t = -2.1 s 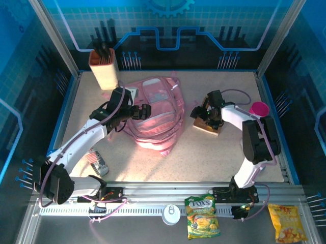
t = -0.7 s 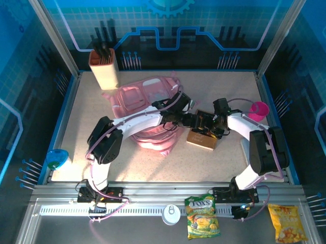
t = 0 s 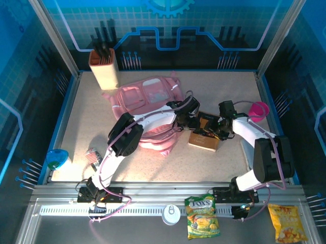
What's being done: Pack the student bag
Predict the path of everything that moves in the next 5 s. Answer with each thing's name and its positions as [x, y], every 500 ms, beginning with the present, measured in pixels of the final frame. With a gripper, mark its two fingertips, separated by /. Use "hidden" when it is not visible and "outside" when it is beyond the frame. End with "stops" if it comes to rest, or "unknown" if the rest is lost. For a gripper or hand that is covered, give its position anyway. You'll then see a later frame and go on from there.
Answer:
brown and black book: [206, 132] [206, 132] [207, 131] [207, 130] [208, 130] [197, 114] [172, 106] [159, 103] [158, 104] [158, 103] [178, 100]
robot's left gripper: [190, 129]/[197, 129] [190, 132]/[197, 133] [192, 133]/[198, 132] [196, 133]/[201, 131] [197, 132]/[199, 131] [187, 117]/[189, 116] [158, 110]/[159, 109] [156, 109]/[157, 107] [155, 110]/[156, 108] [155, 110]/[156, 109] [147, 113]/[157, 106]
robot's right gripper: [207, 130]/[215, 136] [207, 132]/[216, 138] [208, 131]/[217, 138] [210, 131]/[217, 138] [210, 130]/[217, 138] [206, 118]/[212, 127] [191, 113]/[197, 125] [172, 113]/[176, 127] [167, 107]/[168, 119] [168, 109]/[168, 113] [179, 108]/[179, 110]

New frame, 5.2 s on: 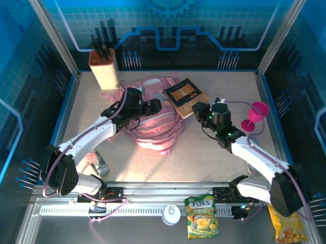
brown and black book: [186, 98] [209, 105] [211, 110] [211, 111] [213, 112] [201, 114] [180, 112] hidden hidden hidden hidden
pink backpack: [151, 112] [151, 112] [151, 112] [151, 112] [153, 112] [155, 111] [157, 112] stops
robot's left gripper: [146, 109]/[159, 105] [158, 118]/[168, 124] [155, 123]/[161, 129] [158, 123]/[160, 125] [158, 109]/[158, 109] [159, 102]/[159, 102] [162, 100]/[163, 100] [163, 100]/[163, 100] [162, 98]/[162, 98] [161, 97]/[161, 97] [166, 101]/[170, 102]
robot's right gripper: [193, 105]/[194, 106] [215, 112]/[216, 113] [215, 115]/[216, 117] [215, 117]/[216, 118] [219, 118]/[220, 119] [205, 121]/[206, 123] [183, 118]/[185, 120] [172, 110]/[173, 111] [165, 105]/[166, 107] [167, 112]/[172, 120] [193, 112]/[202, 122]

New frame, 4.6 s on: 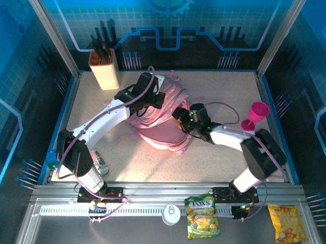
pink backpack: [158, 112] [158, 113] [158, 113] [158, 113] [158, 113] [162, 110] [171, 105] [173, 104] stops
robot's left gripper: [161, 97]/[161, 98] [165, 103]/[172, 104] [134, 114]/[146, 111] [119, 126]/[125, 118] [126, 123]/[128, 119] [135, 120]/[135, 120] [151, 122]/[151, 122] stops
robot's right gripper: [172, 113]/[177, 122] [196, 111]/[206, 120] [192, 111]/[205, 120] [188, 112]/[200, 121] [180, 118]/[192, 125] [184, 118]/[193, 123] [198, 106]/[208, 111] [186, 120]/[198, 121] [161, 137]/[167, 137] [159, 131]/[164, 131] [163, 130]/[168, 130]

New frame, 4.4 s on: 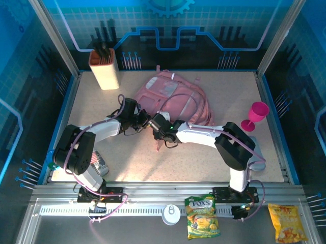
pink backpack: [173, 104] [174, 104] [174, 104] [175, 104] [174, 104] [174, 104] [174, 103] [171, 102] [167, 102] [164, 104] [164, 104]
robot's left gripper: [153, 122]/[153, 122] [154, 122]/[154, 121] [154, 121]/[154, 121] [154, 121]/[154, 121] [153, 120]/[153, 120] [153, 120]/[153, 120] [153, 119]/[153, 119] [148, 115]/[150, 113] [136, 119]/[141, 111] [145, 126]/[150, 118] [147, 130]/[149, 125]
robot's right gripper: [159, 132]/[163, 131] [163, 130]/[168, 130] [166, 129]/[167, 129] [184, 133]/[186, 133] [182, 131]/[186, 131] [183, 132]/[186, 132] [188, 132]/[189, 132] [189, 131]/[190, 131] [165, 132]/[166, 132] [160, 133]/[160, 133] [160, 133]/[160, 133]

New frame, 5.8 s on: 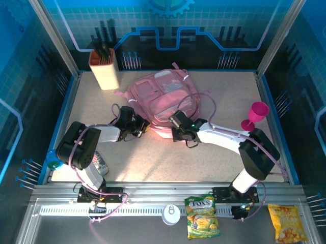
pink backpack: [165, 103] [166, 102] [167, 101] [170, 101] [174, 103] [173, 104] stops
robot's left gripper: [149, 125]/[150, 125] [149, 125]/[149, 125] [149, 125]/[150, 124] [154, 116]/[154, 115] [136, 119]/[141, 113] [141, 126]/[146, 120] [145, 125]/[146, 124] [146, 124]/[146, 124] [145, 124]/[146, 123] [144, 124]/[145, 123] [142, 122]/[143, 122]
robot's right gripper: [179, 133]/[180, 133] [184, 132]/[186, 131] [191, 128]/[191, 128] [191, 128]/[191, 128] [159, 131]/[160, 131] [155, 133]/[155, 132] [155, 133]/[155, 133] [170, 134]/[170, 134] [184, 130]/[185, 130] [191, 125]/[192, 125] [198, 121]/[198, 121]

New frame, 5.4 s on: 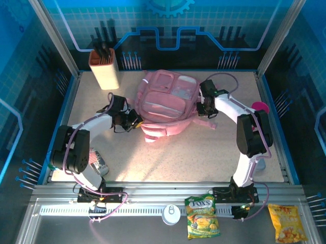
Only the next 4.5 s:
pink backpack: [169, 104] [169, 109] [171, 111] [172, 111] [171, 111] [171, 110] [169, 109] [166, 108] stops
robot's left gripper: [142, 123]/[142, 122] [147, 131]/[148, 130] [146, 127]/[156, 126] [166, 116]/[173, 125] [170, 118]/[173, 128] [169, 121]/[170, 123] [163, 112]/[164, 113] [161, 110]/[162, 111] [159, 110]/[159, 110] [158, 110]/[158, 111]
robot's right gripper: [202, 113]/[204, 113] [192, 114]/[201, 115] [186, 119]/[191, 123] [194, 114]/[203, 121] [196, 108]/[207, 116] [196, 102]/[207, 110] [188, 96]/[197, 103] [184, 95]/[192, 102] [184, 97]/[190, 102] [185, 101]/[189, 105]

